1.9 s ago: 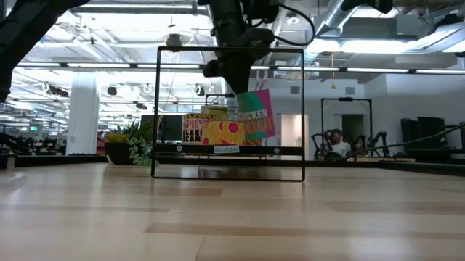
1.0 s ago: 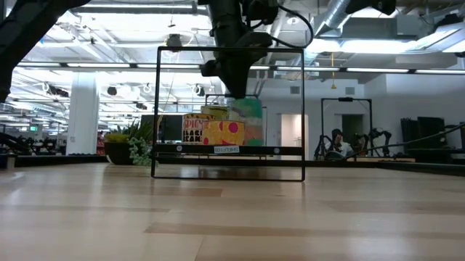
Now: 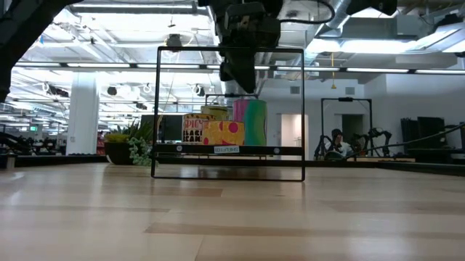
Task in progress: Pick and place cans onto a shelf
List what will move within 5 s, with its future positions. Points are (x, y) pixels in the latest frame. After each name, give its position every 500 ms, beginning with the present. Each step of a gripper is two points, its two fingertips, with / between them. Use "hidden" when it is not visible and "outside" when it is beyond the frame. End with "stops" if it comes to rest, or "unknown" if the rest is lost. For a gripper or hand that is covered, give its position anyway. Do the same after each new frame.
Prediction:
orange can with spicy label: (198, 130) (198, 130) (198, 130) (198, 130) (198, 130) (201, 130) (206, 130) (209, 130) (212, 130) (216, 130) (217, 130)
robot's left gripper: (252, 88)/(253, 86) (252, 99)/(253, 97) (254, 103)/(255, 102) (220, 97)/(221, 95) (182, 99)/(182, 97) (178, 116)/(178, 116) (186, 117)/(186, 116) (191, 108)/(191, 108) (194, 123)/(195, 123) (194, 120)/(195, 120) (209, 80)/(209, 79)
robot's right gripper: (347, 11)/(348, 13) (347, 11)/(348, 13) (347, 11)/(348, 13) (347, 11)/(348, 13) (350, 13)/(350, 15) (352, 15)/(353, 17) (353, 15)/(353, 17) (353, 16)/(353, 17) (355, 17)/(356, 19) (355, 17)/(356, 19) (367, 24)/(367, 26)

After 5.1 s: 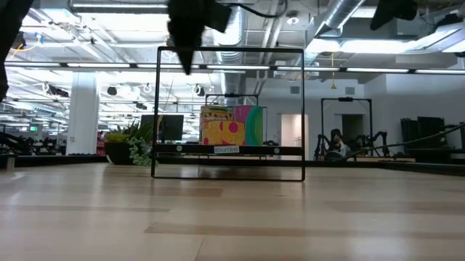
robot's left gripper: (190, 75)/(190, 74) (171, 53)/(172, 51) (139, 65)/(141, 63) (135, 68)/(137, 67) (132, 69)/(133, 69) (132, 69)/(134, 68) (164, 55)/(164, 54) (201, 61)/(203, 57) (217, 86)/(221, 83) (206, 94)/(211, 91) (214, 104)/(220, 102)
robot's right gripper: (372, 27)/(372, 29) (353, 46)/(353, 48) (288, 80)/(288, 81) (261, 115)/(261, 117) (239, 124)/(240, 125) (225, 104)/(226, 105) (269, 30)/(270, 32) (351, 13)/(352, 14) outside outside outside

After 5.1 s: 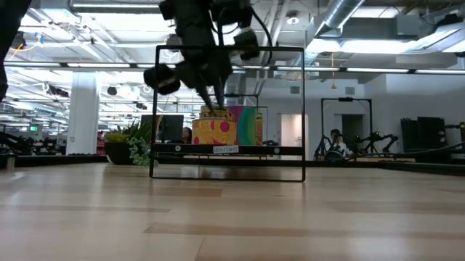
orange can with spicy label: (216, 129) (217, 129) (217, 129) (217, 129) (217, 129) (217, 129) (217, 129) (214, 129) (208, 129) stops
short yellow can with pink dots: (214, 133) (211, 133) (207, 133) (201, 133) stops
robot's left gripper: (216, 110)/(221, 108) (210, 124)/(216, 122) (198, 126)/(204, 125) (187, 123)/(193, 122) (226, 85)/(231, 84) (221, 98)/(225, 96) (218, 112)/(222, 110) (208, 118)/(213, 117) (200, 120)/(205, 119) (221, 97)/(225, 95) (249, 96)/(252, 94)

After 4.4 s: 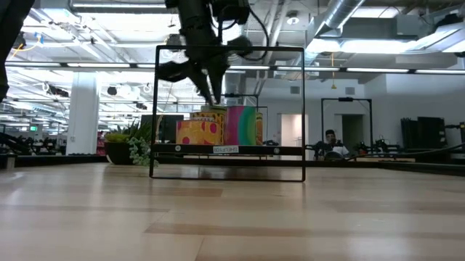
pink and teal chicken soup can: (241, 125) (240, 125) (239, 125) (234, 125) (226, 125) (226, 125) (225, 125) (218, 125) stops
robot's left gripper: (213, 105)/(217, 103) (250, 88)/(254, 86) (244, 108)/(247, 107) (228, 111)/(232, 110) (216, 100)/(220, 99) (227, 103)/(231, 102) (217, 108)/(221, 108) (209, 109)/(212, 109) (212, 102)/(216, 101) (228, 61)/(230, 60) (195, 33)/(196, 33)
robot's right gripper: outside outside outside outside outside outside outside outside outside (424, 5)/(423, 7) (458, 49)/(452, 54)

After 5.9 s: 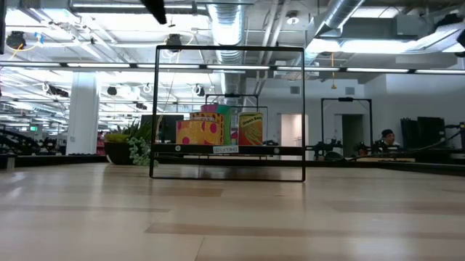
blue and pink corn can: hidden hidden hidden (419, 119) (302, 89) (265, 108) (254, 123) (255, 128) stops
robot's left gripper: (163, 24)/(164, 24) (148, 32)/(149, 33) (148, 32)/(149, 33) (147, 32)/(148, 33) (148, 18)/(150, 19) (151, 16)/(153, 17) stops
robot's right gripper: outside outside outside (411, 101)/(411, 102) (311, 82)/(311, 82) (271, 100)/(271, 100) (262, 116)/(263, 116) (260, 115)/(264, 117) (246, 96)/(250, 99) (244, 108)/(247, 110) (235, 119)/(238, 121)

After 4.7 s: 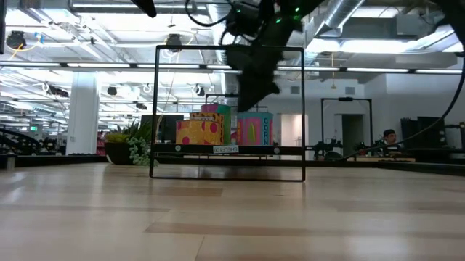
pink and teal chicken soup can: (216, 125) (204, 125) stops
robot's left gripper: (151, 16)/(153, 17) (152, 15)/(153, 16) (146, 73)/(148, 74) (159, 119)/(163, 118) (179, 130)/(182, 128) (191, 123)/(194, 121) (192, 116)/(195, 114) (162, 83)/(165, 81) (144, 82)/(147, 81) stops
robot's right gripper: (240, 115)/(243, 116) (235, 110)/(239, 112) (272, 23)/(275, 28) outside outside outside outside (330, 55)/(331, 58) (302, 115)/(300, 119) (275, 111)/(274, 117) (270, 117)/(270, 122)

